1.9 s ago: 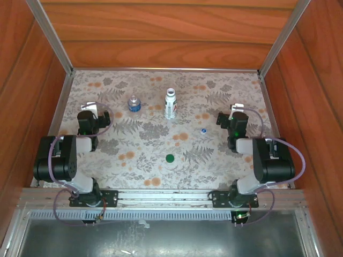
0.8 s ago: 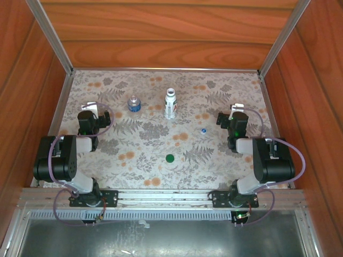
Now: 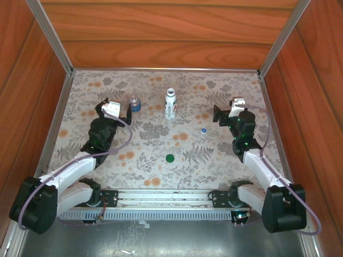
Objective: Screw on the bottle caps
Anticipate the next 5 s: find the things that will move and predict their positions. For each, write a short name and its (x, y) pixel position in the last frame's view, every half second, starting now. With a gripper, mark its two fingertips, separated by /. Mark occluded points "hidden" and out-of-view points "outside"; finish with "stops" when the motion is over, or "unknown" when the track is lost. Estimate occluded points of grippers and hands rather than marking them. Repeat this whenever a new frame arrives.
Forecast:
white drink bottle: (170, 105) (170, 105) (170, 105) (170, 105) (169, 103) (170, 104) (166, 112) (164, 122) (165, 128) stops
robot's left gripper: (109, 98)/(130, 104) (148, 97)/(165, 108) (160, 98)/(175, 108) (165, 95)/(180, 104) (167, 94)/(177, 101) (170, 96)/(178, 102) (168, 100)/(174, 106) (165, 116)/(170, 124) (169, 120)/(172, 129) (168, 119)/(173, 131) (164, 119)/(172, 134)
robot's right gripper: (215, 106)/(234, 105) (204, 107)/(222, 104) (199, 112)/(216, 106) (192, 122)/(206, 113) (191, 123)/(205, 113) (191, 123)/(205, 114) (189, 125)/(203, 115) (183, 131)/(197, 120) (181, 133)/(194, 122) (180, 132)/(194, 122) (182, 134)/(195, 125)

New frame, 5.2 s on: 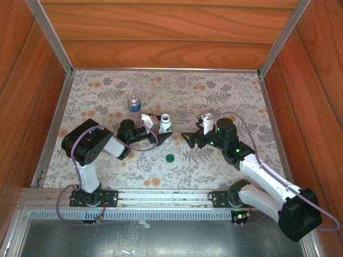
robot's right gripper: (182, 134)/(195, 125) (181, 135)/(195, 126) (179, 141)/(193, 131) (169, 161)/(180, 150) (165, 160)/(175, 152) (166, 160)/(174, 153) (167, 160)/(173, 155) (168, 157)/(174, 153) (169, 146)/(176, 141) (169, 131)/(176, 126) (161, 115)/(168, 109)

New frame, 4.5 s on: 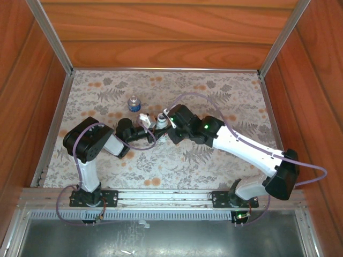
robot's right gripper: (169, 131)/(176, 126) (161, 115)/(168, 109) (159, 118)/(165, 112) (158, 119)/(164, 113) (157, 119)/(164, 113) (156, 119)/(165, 111) (161, 115)/(169, 109) (161, 116)/(167, 112) (162, 119)/(167, 117) (162, 115)/(167, 113) (160, 114)/(164, 113)

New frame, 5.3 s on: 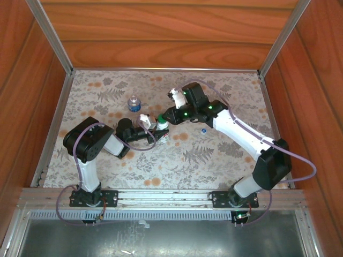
robot's right gripper: (162, 118)/(166, 116) (161, 118)/(172, 113) (162, 113)/(176, 106) (160, 111)/(168, 109) (160, 114)/(164, 113) (164, 120)/(167, 119) (160, 116)/(165, 114) (160, 117)/(165, 116) (162, 119)/(166, 117) (162, 122)/(172, 118) (158, 117)/(165, 114)

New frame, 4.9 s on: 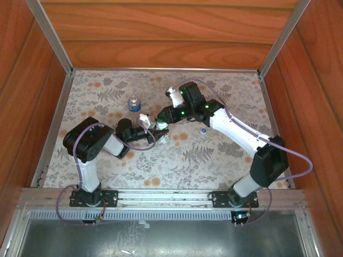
robot's left gripper: (165, 122)/(168, 130) (165, 122)/(168, 130) (167, 124)/(169, 132) (168, 127)/(169, 135) (168, 126)/(169, 134) (168, 126)/(169, 134) (168, 126)/(169, 134) (168, 126)/(169, 134) (168, 126)/(169, 134) (167, 128)/(168, 136) (165, 126)/(168, 134)
robot's right gripper: (158, 117)/(166, 114) (160, 121)/(166, 118) (161, 123)/(170, 116) (164, 124)/(169, 113) (161, 114)/(170, 108) (155, 115)/(166, 111) (156, 117)/(166, 113) (157, 118)/(164, 114) (158, 120)/(163, 116) stops

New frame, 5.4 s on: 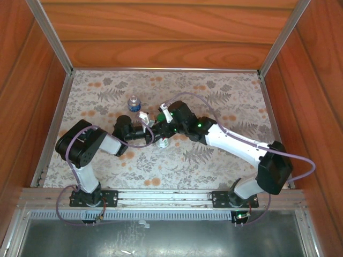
green bottle cap: (161, 117) (161, 118) (161, 118) (161, 118) hidden hidden (162, 118) (162, 119) (162, 122) (163, 126) (164, 130)
robot's right gripper: (155, 127)/(167, 120) (159, 119)/(170, 113) (164, 115)/(170, 113) (161, 117)/(172, 114) (155, 117)/(166, 113) (156, 120)/(165, 116) (160, 118)/(170, 115) (161, 115)/(165, 114) (165, 118)/(167, 118) (167, 128)/(174, 118) (169, 141)/(169, 124)

